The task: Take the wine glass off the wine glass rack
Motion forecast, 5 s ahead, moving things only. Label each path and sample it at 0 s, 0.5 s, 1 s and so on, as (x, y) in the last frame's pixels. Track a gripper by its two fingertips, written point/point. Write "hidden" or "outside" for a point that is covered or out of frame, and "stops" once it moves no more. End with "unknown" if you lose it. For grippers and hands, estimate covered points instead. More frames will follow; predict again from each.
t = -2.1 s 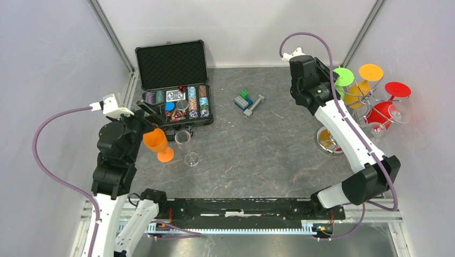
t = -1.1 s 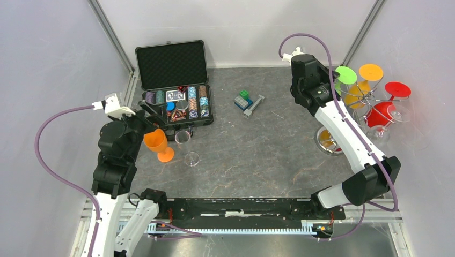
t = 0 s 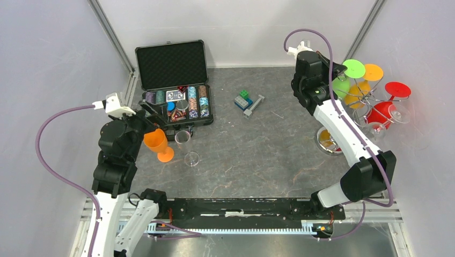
green wine glass: (345, 81) (330, 87) (293, 89) (256, 91) (222, 93) (219, 94) (219, 93) (216, 99) (218, 117) (216, 135) (213, 143)
robot's left gripper: (146, 109)/(165, 102) (147, 109)/(167, 103) (161, 107)/(179, 105) (188, 106)/(201, 105) (195, 101)/(202, 98) (197, 99)/(201, 96) (195, 98)/(201, 93) (214, 101)/(214, 101) (218, 108)/(218, 108) (222, 140)/(222, 140) (219, 146)/(219, 146)
robot's right gripper: (346, 67)/(346, 67) (329, 75)/(329, 75) (301, 74)/(301, 74) (275, 68)/(275, 68) (251, 80)/(251, 80) (248, 80)/(248, 80) (248, 82)/(248, 82) (243, 86)/(243, 86) (253, 91)/(269, 83) (292, 89)/(313, 83) (308, 91)/(333, 87)

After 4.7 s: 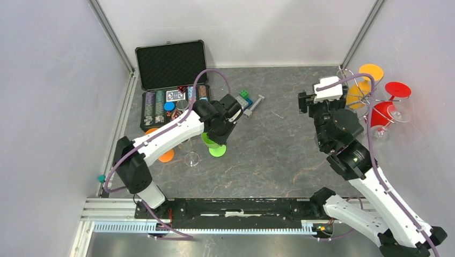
yellow-orange wine glass: (362, 87) (362, 87) (362, 87) (362, 87) (362, 87) (362, 87) (362, 87) (363, 86) (366, 82) (367, 77) (371, 79)
robot's left gripper: (221, 144)/(221, 144) (216, 145)/(219, 146) (213, 133)/(230, 143) (214, 126)/(230, 139) (208, 127)/(224, 141) stops
robot's right gripper: (304, 89)/(328, 85) (310, 93)/(336, 88) (334, 76)/(366, 73) (345, 68)/(364, 62) (361, 74)/(378, 66) (363, 83)/(375, 77) (366, 80)/(372, 76) (368, 76)/(370, 75) (374, 72)/(374, 72) (373, 68)/(373, 68) (380, 69)/(380, 69)

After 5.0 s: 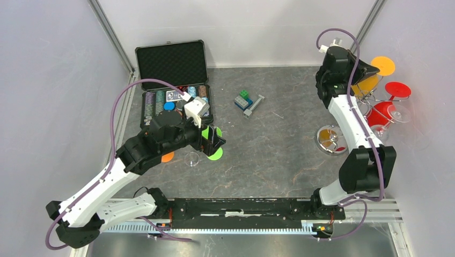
yellow-orange wine glass: (371, 79) (368, 82) (354, 78) (324, 64) (294, 54) (277, 70) (260, 86) (246, 102) (246, 121) (240, 136) (238, 139)
robot's left gripper: (208, 128)/(225, 140) (207, 127)/(224, 140) (207, 127)/(224, 140) (207, 127)/(224, 139) (205, 124)/(224, 134) (221, 111)/(238, 117) (235, 107)/(243, 108) (242, 107)/(242, 107) (249, 117)/(249, 117) (247, 138)/(247, 138) (241, 137)/(246, 140)
robot's right gripper: (379, 69)/(379, 69) (377, 73)/(377, 73) (368, 65)/(368, 65) (361, 57)/(361, 57) (323, 55)/(323, 55) (280, 95)/(280, 95) (273, 99)/(273, 99) (271, 100)/(277, 95) (292, 90)/(306, 83) (311, 88)/(328, 84) (312, 90)/(330, 86)

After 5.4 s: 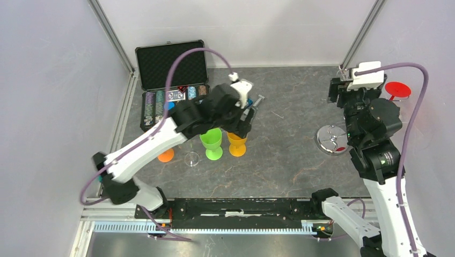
robot's left gripper: (231, 118)/(250, 128) (208, 117)/(228, 128) (187, 124)/(208, 134) (187, 128)/(208, 137) (187, 128)/(208, 138) (187, 129)/(208, 139) (186, 129)/(207, 138) (186, 129)/(207, 138) (187, 120)/(209, 128) (184, 108)/(207, 114) (180, 101)/(205, 106)
robot's right gripper: (335, 77)/(360, 74) (374, 90)/(398, 86) (399, 96)/(432, 95) (375, 102)/(396, 95) (382, 112)/(395, 108) (390, 109)/(398, 107) (389, 110)/(401, 107) (395, 112)/(397, 112) (396, 113)/(396, 113) (395, 114)/(395, 114) (397, 111)/(397, 111)

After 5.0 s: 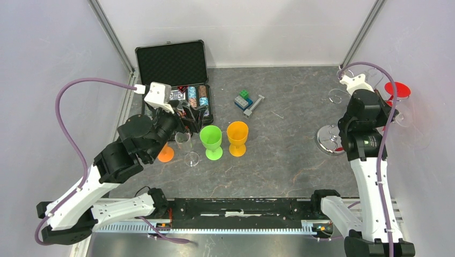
clear wine glass: (385, 130) (386, 131) (380, 127) (383, 124) (384, 122) (387, 119) (390, 115) (396, 116) (399, 118) (402, 131) (395, 139)
robot's right gripper: (397, 111)/(397, 111) (398, 113)/(398, 113) (391, 106)/(391, 106) (394, 100)/(394, 100) (400, 99)/(400, 99) (396, 99)/(396, 99) (396, 95)/(396, 95) (406, 97)/(406, 97) (411, 100)/(411, 100) (417, 114)/(417, 114) (411, 127)/(411, 127)

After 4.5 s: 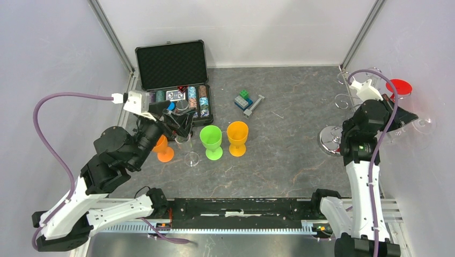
clear wine glass: (402, 132) (394, 140) (366, 137) (334, 132) (314, 131) (296, 130) (280, 119) (277, 114) (277, 107) (275, 106) (273, 105)
red wine glass: (389, 104) (389, 104) (390, 104) (388, 114) (381, 120) stops
robot's left gripper: (172, 101)/(196, 107) (184, 104)/(206, 112) (210, 109)/(230, 120) (215, 110)/(234, 121) (226, 117)/(244, 127) (233, 123)/(250, 131) (244, 124)/(258, 132) (257, 122)/(265, 128) (250, 117)/(260, 122) (258, 118)/(265, 123) (266, 113)/(268, 114)
robot's right gripper: (416, 115)/(416, 115) (410, 128)/(410, 128) (399, 127)/(399, 127) (360, 117)/(360, 117) (334, 115)/(334, 115) (322, 113)/(322, 113) (316, 103)/(316, 103) (316, 97)/(316, 97) (317, 92)/(317, 92) (312, 92)/(312, 92) (310, 92)/(310, 92)

